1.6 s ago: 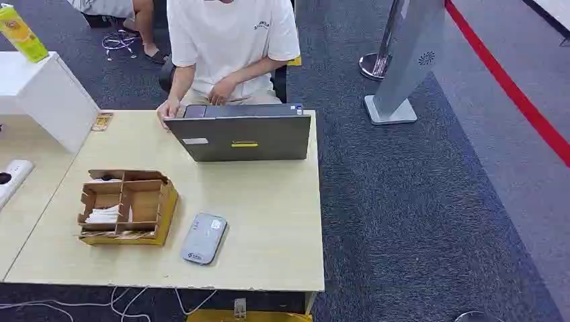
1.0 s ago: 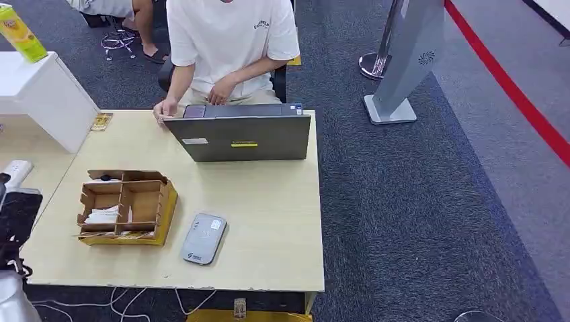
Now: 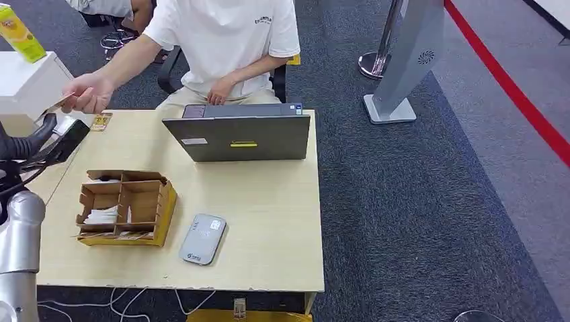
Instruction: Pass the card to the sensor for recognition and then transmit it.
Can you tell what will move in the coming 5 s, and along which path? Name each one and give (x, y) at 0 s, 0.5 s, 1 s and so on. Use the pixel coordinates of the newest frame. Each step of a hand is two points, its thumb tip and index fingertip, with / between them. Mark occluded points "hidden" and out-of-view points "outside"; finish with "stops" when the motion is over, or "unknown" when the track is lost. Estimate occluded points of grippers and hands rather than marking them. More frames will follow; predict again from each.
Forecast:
small yellow printed card: (53, 107) (53, 105) (52, 103) (70, 124) (110, 152) (142, 137) (140, 117) (126, 104) (100, 122) (89, 138) (92, 145)
robot hand: (51, 115)/(0, 111) (51, 111)/(13, 104) (52, 107)/(27, 97) (56, 103)/(41, 96) (88, 114)/(76, 113) (156, 149)/(140, 142) (140, 143)/(125, 140) (109, 134)/(92, 129) (101, 147)/(64, 118) (92, 153)/(50, 106) (94, 151)/(53, 98)
human hand on the left: (67, 94)/(63, 108) (67, 95)/(64, 107) (68, 96)/(64, 107) (98, 104)/(95, 112) (146, 119)/(143, 124) (159, 124)/(148, 132) (142, 108)/(133, 112) (120, 95)/(114, 95) (103, 113)/(99, 121) (95, 128)/(97, 135) (97, 133)/(100, 140)

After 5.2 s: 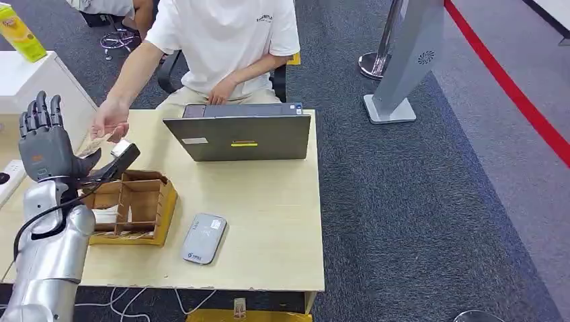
small yellow printed card: (94, 145) (95, 132) (99, 125) (134, 142) (175, 170) (188, 197) (200, 221) (187, 212) (139, 160) (106, 125) (107, 118)
robot hand: (98, 150)/(57, 96) (92, 136)/(77, 116) (97, 131)/(90, 122) (138, 146)/(133, 136) (178, 175)/(176, 165) (187, 201)/(186, 190) (199, 226)/(199, 214) (188, 215)/(188, 204) (141, 155)/(135, 145) (88, 109)/(74, 86) (63, 89)/(33, 40)
human hand on the left: (99, 133)/(101, 141) (98, 125)/(98, 134) (137, 115)/(137, 124) (165, 110)/(165, 119) (170, 109)/(167, 111) (170, 109)/(167, 115) (170, 109)/(168, 115) (166, 109)/(168, 115) (149, 112)/(159, 123) (121, 121)/(120, 139) (108, 128)/(107, 147)
human hand on the right: (210, 96)/(213, 105) (210, 96)/(213, 105) (209, 96)/(211, 104) (205, 93)/(207, 101) stops

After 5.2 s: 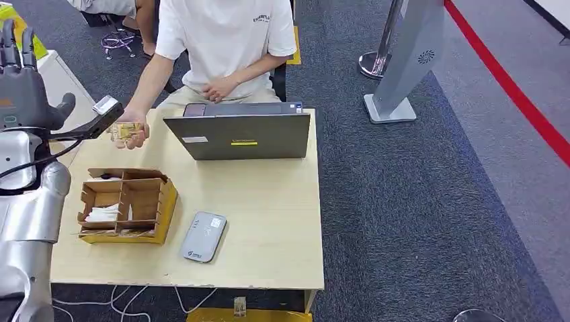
small yellow printed card: (127, 131) (141, 124) (138, 124) (142, 124) (142, 124) (142, 123) (141, 123) (141, 125) (144, 129) (148, 131) (150, 132)
robot hand: (69, 95)/(29, 29) (110, 128)/(82, 65) (130, 272)/(153, 214) (108, 290)/(135, 232) (119, 254)/(132, 201) (131, 250)/(141, 198) (135, 250)/(143, 199) (130, 253)/(135, 202) (123, 246)/(126, 212) (121, 236)/(124, 225) (121, 231)/(122, 219)
human hand on the left: (112, 130)/(118, 146) (131, 119)/(133, 135) (130, 115)/(129, 134) (133, 115)/(133, 133) (133, 115)/(133, 133) (134, 115)/(133, 133) (134, 115)/(132, 133) (134, 119)/(126, 135) (150, 127)/(129, 139) (154, 134)/(133, 144) (155, 135)/(134, 146)

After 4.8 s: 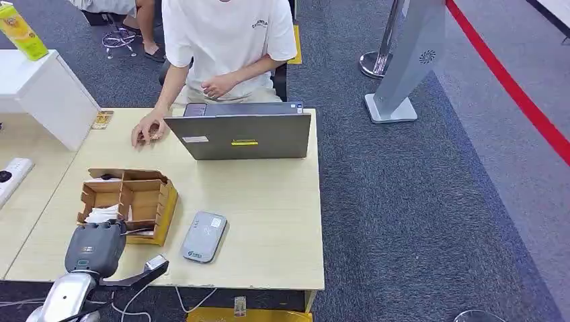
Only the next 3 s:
yellow printed packet: (130, 231) (134, 214) (130, 196) (104, 104) (94, 78) (99, 103) (103, 128)
robot hand: (121, 236)/(123, 225) (122, 224)/(121, 210) (109, 213)/(108, 200) (92, 110)/(91, 97) (85, 84)/(80, 68) (87, 113)/(73, 79) (88, 143)/(66, 91)
human hand on the left: (155, 135)/(134, 146) (154, 134)/(133, 145) (149, 134)/(135, 142) (117, 92)/(125, 123) (90, 72)/(94, 84) (97, 97)/(92, 102) (104, 121)/(90, 120)

